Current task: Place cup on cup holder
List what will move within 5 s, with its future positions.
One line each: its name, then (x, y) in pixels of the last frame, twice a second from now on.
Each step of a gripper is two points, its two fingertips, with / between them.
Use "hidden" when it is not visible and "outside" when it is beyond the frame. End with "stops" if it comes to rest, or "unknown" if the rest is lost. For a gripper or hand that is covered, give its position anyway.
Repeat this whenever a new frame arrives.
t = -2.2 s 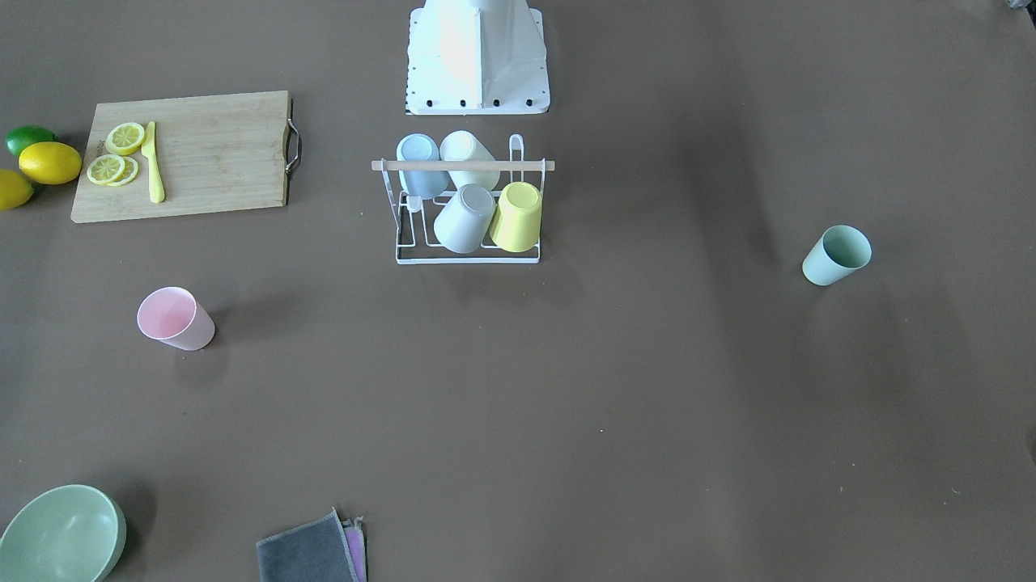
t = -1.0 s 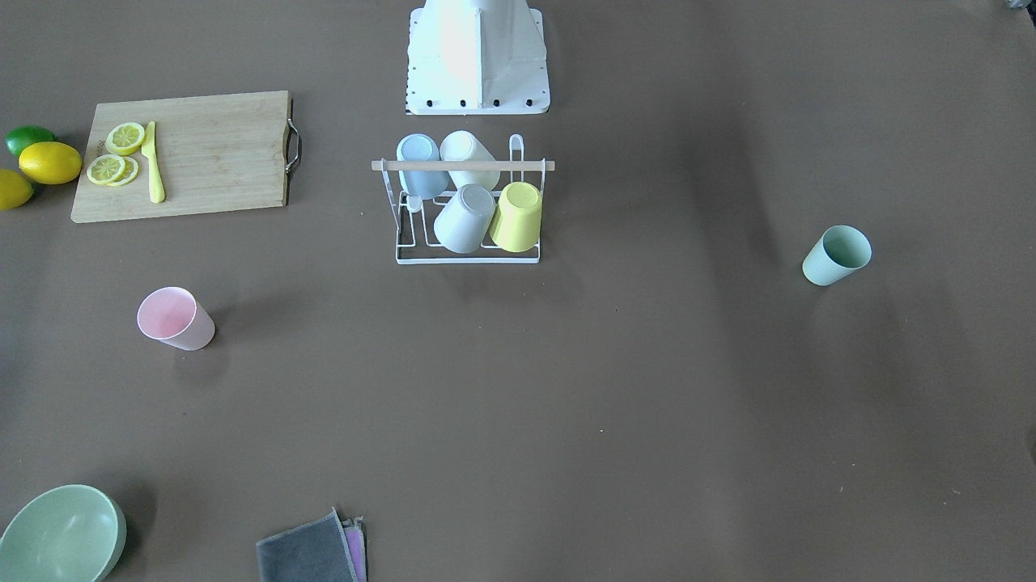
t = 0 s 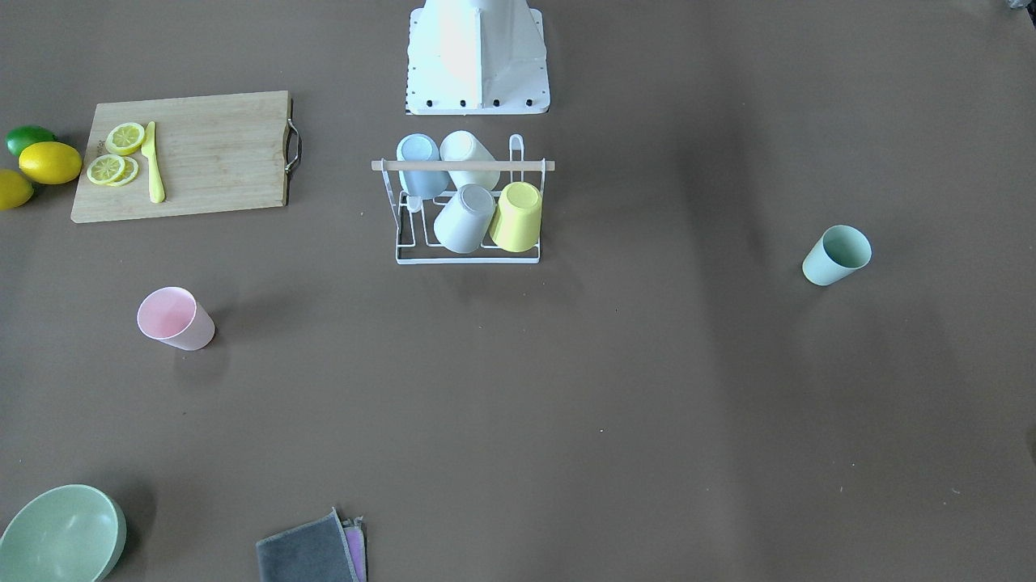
robot's left gripper: outside outside outside outside/(961, 220) (933, 249)/(884, 208) (861, 258)/(840, 208) (834, 270)/(828, 216) (823, 273)/(818, 222) (816, 274)/(811, 225) (819, 277)/(813, 229) (827, 276)/(821, 228)
robot's right gripper: outside outside outside outside outside outside outside (9, 279)/outside (126, 289)/(48, 297) (182, 330)/(103, 344) (199, 352)/(123, 380)

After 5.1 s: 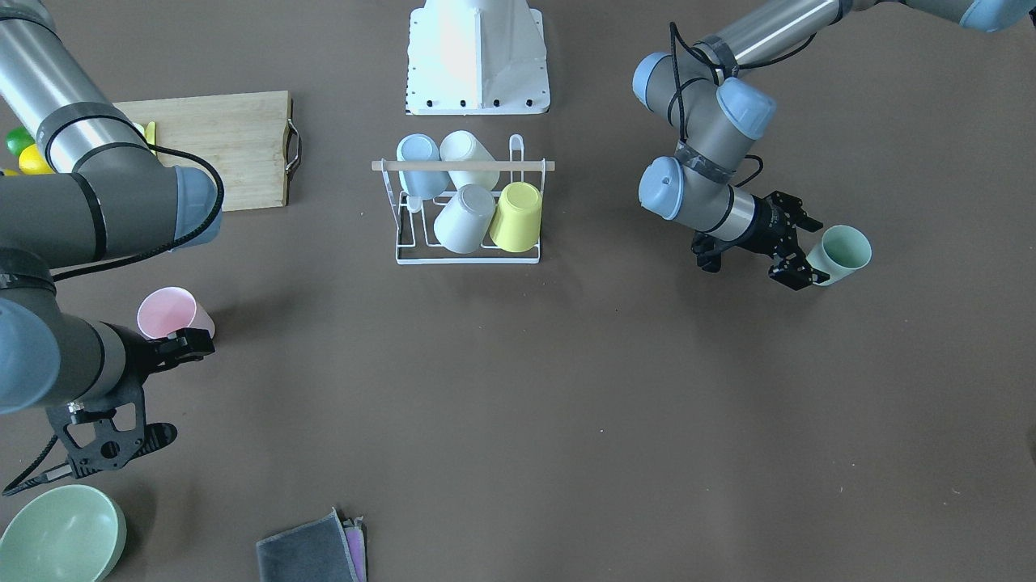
mint green cup: (837, 255) (837, 255) (838, 255) (839, 255) (843, 255) (847, 256) (851, 257) (861, 253) (880, 241) (900, 229) (880, 220)
robot's left gripper: (828, 276)/(822, 228) (834, 276)/(828, 229) (841, 278)/(835, 231) (845, 280)/(838, 234) (850, 281)/(843, 234) (854, 282)/(846, 236) (856, 282)/(848, 236) (862, 279)/(856, 240) (889, 279)/(887, 241) (912, 268)/(902, 228) (915, 266)/(896, 231)
robot's right gripper: (202, 351)/(126, 380) (200, 345)/(128, 378) (207, 341)/(134, 379) (224, 325)/(157, 364) (220, 329)/(157, 370) (217, 330)/(158, 373) (225, 322)/(170, 365) (221, 317)/(169, 360) (218, 317)/(167, 361) stops

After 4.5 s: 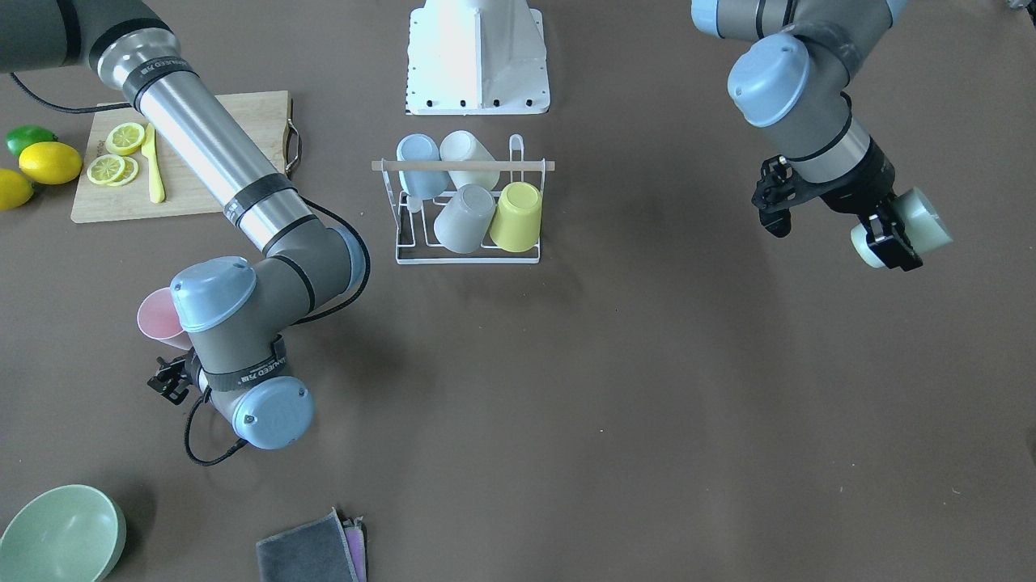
mint green cup: (902, 228) (877, 219) (853, 211) (807, 197) (739, 177) (674, 154) (614, 125) (554, 95) (535, 97) (525, 104) (515, 112)
pink cup: (176, 318) (176, 318) (176, 318) (176, 318) (176, 318) (177, 318) (177, 317) (178, 315) (187, 313) (198, 310) (208, 308)
robot's left gripper: (915, 266)/(904, 227) (909, 265)/(890, 230) (847, 246)/(825, 215) (840, 253)/(800, 230) (752, 233)/(719, 206) (662, 167)/(638, 137) (606, 94)/(591, 60) (530, 112)/(522, 75) (498, 120)/(493, 83) (492, 129)/(488, 92) (493, 135)/(489, 99)
robot's right gripper: (215, 315)/(167, 359) (211, 313)/(163, 357) (217, 310)/(168, 352) (214, 309)/(166, 352) (211, 307)/(163, 349) (210, 303)/(162, 344) (210, 302)/(165, 341) (206, 304)/(170, 336) (198, 289)/(164, 321) (194, 286)/(158, 319) (232, 289)/(194, 323)

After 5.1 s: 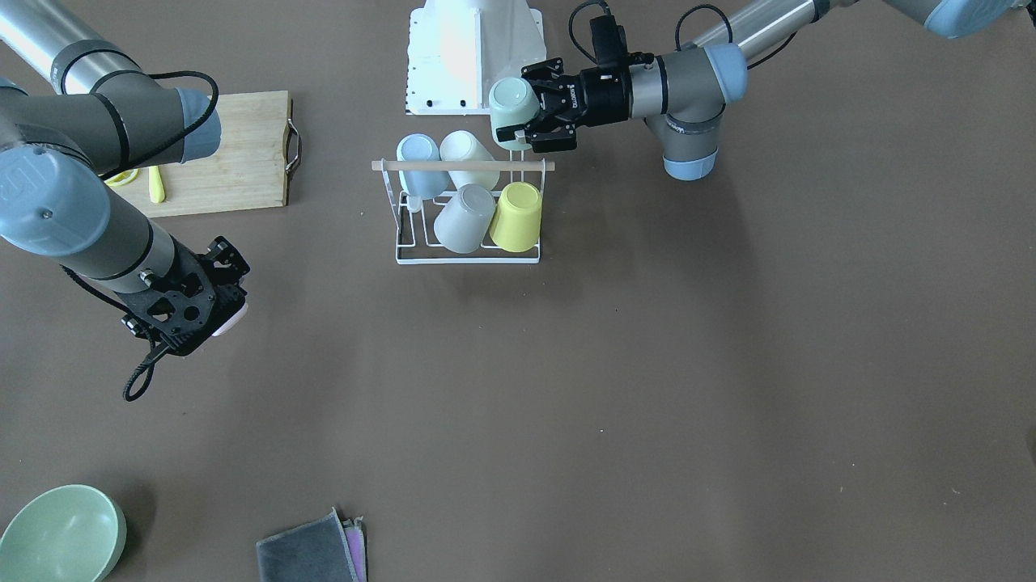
mint green cup: (513, 113) (513, 116) (513, 118) (513, 121) (514, 134) (516, 147) stops
pink cup: (210, 307) (244, 300) (277, 292) (310, 285) (345, 254) (380, 223) (400, 202) (404, 194) (406, 191) (408, 188) (411, 185)
robot's left gripper: (493, 135)/(489, 100) (492, 136)/(488, 101) (492, 139)/(488, 105) (492, 143)/(488, 109) (487, 145)/(483, 111) (487, 148)/(482, 112) (492, 151)/(486, 106) (492, 151)/(486, 106) (494, 158)/(487, 113) (517, 208)/(500, 161) (590, 282)/(559, 236)
robot's right gripper: (241, 293)/(203, 327) (284, 301)/(247, 338) (323, 284)/(288, 326) (363, 269)/(332, 315) (409, 224)/(381, 271) (421, 203)/(394, 248) (435, 189)/(407, 230) (433, 180)/(402, 218) (439, 175)/(406, 212) (442, 174)/(410, 209) (443, 168)/(409, 202)

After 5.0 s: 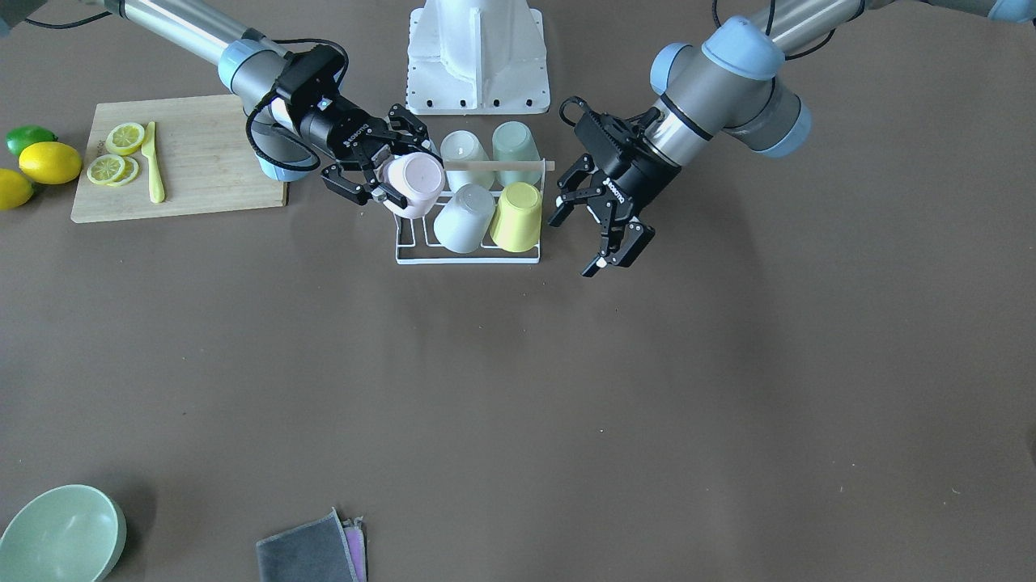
pink cup: (411, 184) (413, 189) (414, 188) (414, 188) (416, 186) (416, 195) (416, 210) stops
robot's left gripper: (582, 277)/(552, 230) (710, 308)/(663, 271) (852, 280)/(789, 257) (984, 231)/(916, 222) outside outside outside outside stops
robot's right gripper: (443, 169)/(409, 203) (443, 173)/(408, 206) (442, 178)/(406, 210) (443, 173)/(407, 205) (446, 170)/(411, 202) (447, 159)/(400, 203) (447, 158)/(401, 202) (430, 177)/(391, 223) (366, 206)/(333, 262) (254, 235)/(210, 284) (111, 279)/(53, 297)

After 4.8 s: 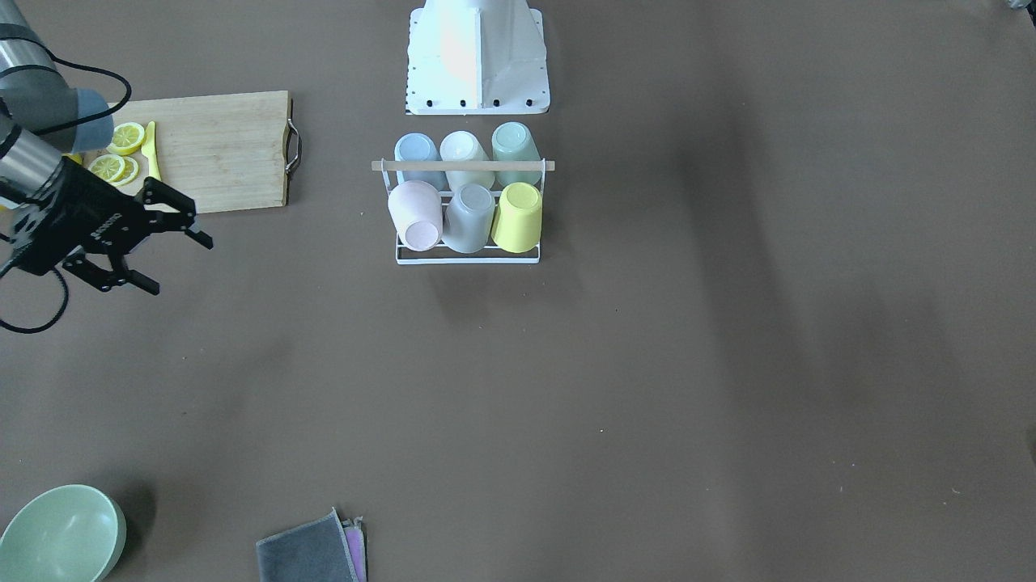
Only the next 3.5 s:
robot's right gripper: (157, 265)/(103, 296) (42, 285)/outside outside outside outside outside stops

